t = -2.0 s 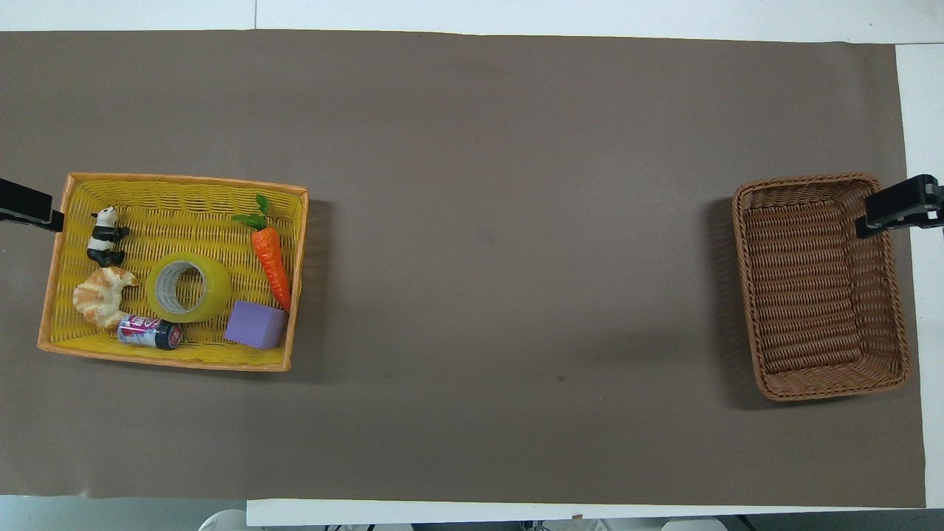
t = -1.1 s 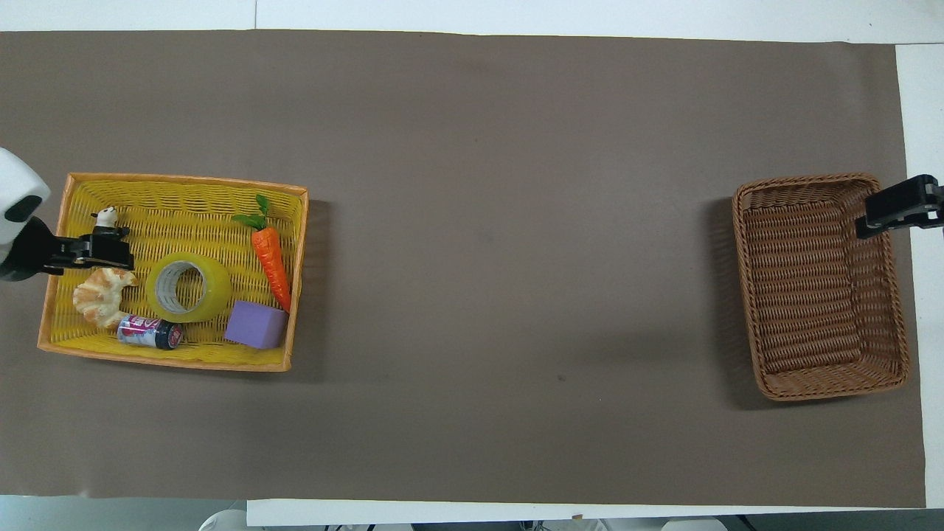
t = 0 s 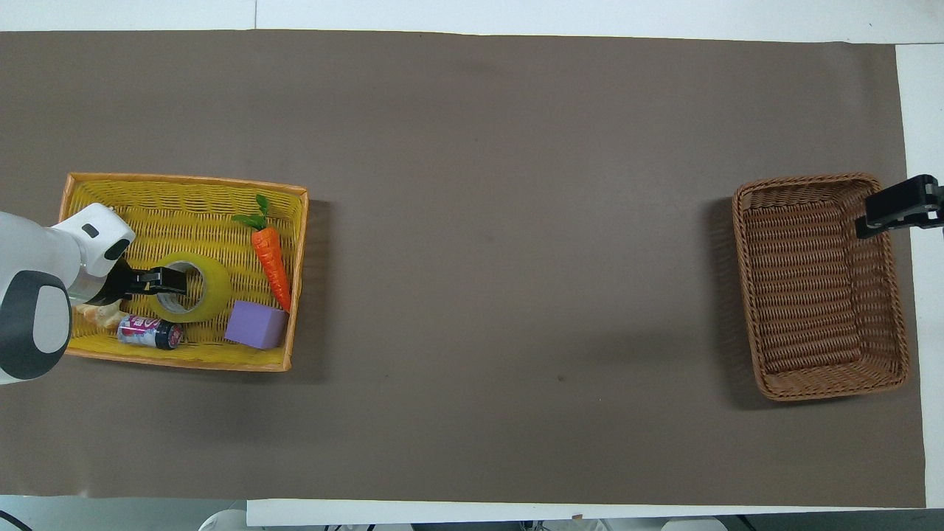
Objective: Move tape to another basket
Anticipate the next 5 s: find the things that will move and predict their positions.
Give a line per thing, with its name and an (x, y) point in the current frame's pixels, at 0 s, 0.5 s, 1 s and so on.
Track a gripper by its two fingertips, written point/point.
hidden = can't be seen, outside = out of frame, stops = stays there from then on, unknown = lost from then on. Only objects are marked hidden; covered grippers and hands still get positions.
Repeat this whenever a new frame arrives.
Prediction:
yellow tape roll: (189, 288) (189, 288) (188, 281) (198, 247) (296, 219) (381, 224) (395, 224) (402, 215) stops
robot's left gripper: (179, 286)/(128, 292) (186, 286)/(150, 290) (175, 289)/(164, 290) (160, 247)/(147, 249) (291, 224)/(280, 228) (366, 238)/(354, 242) (375, 231)/(363, 235) (382, 224)/(370, 228) stops
robot's right gripper: outside/(863, 229) outside/(863, 229) outside/(863, 229) outside/(863, 229) outside/(863, 229) outside/(870, 230) (826, 225)/(786, 226) (654, 197)/(639, 191) (532, 206)/(504, 203) (493, 208)/(462, 199) (473, 217)/(443, 203)

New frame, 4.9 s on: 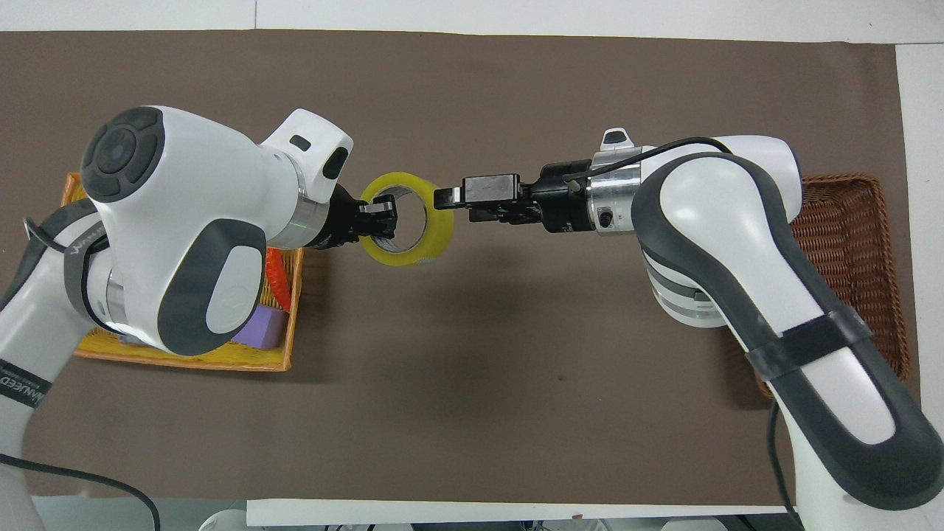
yellow tape roll: (406, 218) (404, 220) (404, 221) (404, 221) (401, 221) (437, 207) (628, 214) (808, 250) (828, 280) (810, 297) (798, 305)
robot's left gripper: (385, 228)/(372, 232) (384, 230)/(372, 234) (384, 231)/(371, 235) (384, 231)/(371, 236) (390, 229)/(365, 238) (328, 193)/(268, 224) (123, 177)/(60, 206) (33, 190)/outside (36, 190)/outside (17, 201)/outside (29, 215)/outside
robot's right gripper: (480, 212)/(450, 200) (463, 223)/(432, 210) (461, 223)/(430, 212) (445, 227)/(424, 220) (442, 228)/(423, 222) (470, 215)/(455, 208) (639, 213)/(632, 207) (843, 258)/(843, 253) (841, 282)/(838, 281) (830, 297)/(825, 299) (814, 305)/(808, 307)

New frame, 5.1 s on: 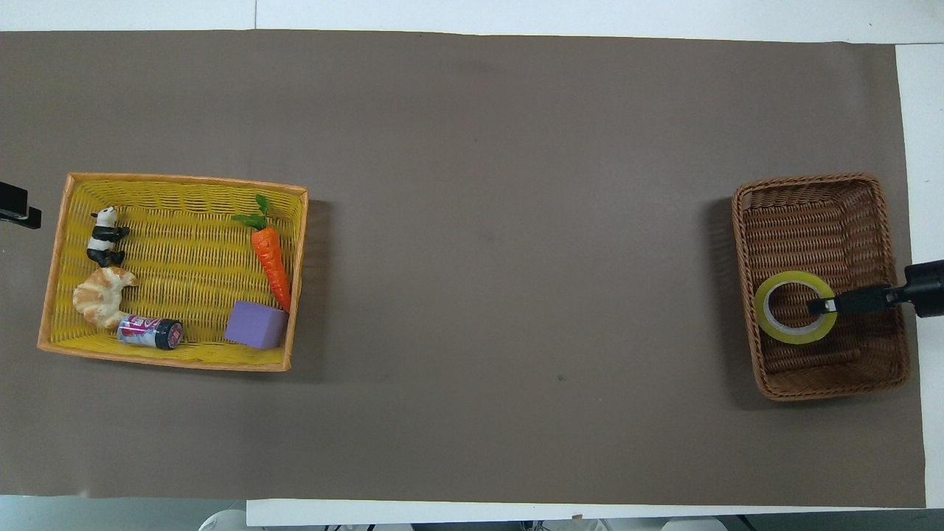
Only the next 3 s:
robot's right gripper: (815, 304)/(809, 306) (837, 291)/(822, 297) (913, 252)/(875, 266) outside/(882, 238) outside/(895, 223) outside/(894, 216) outside/(901, 232)

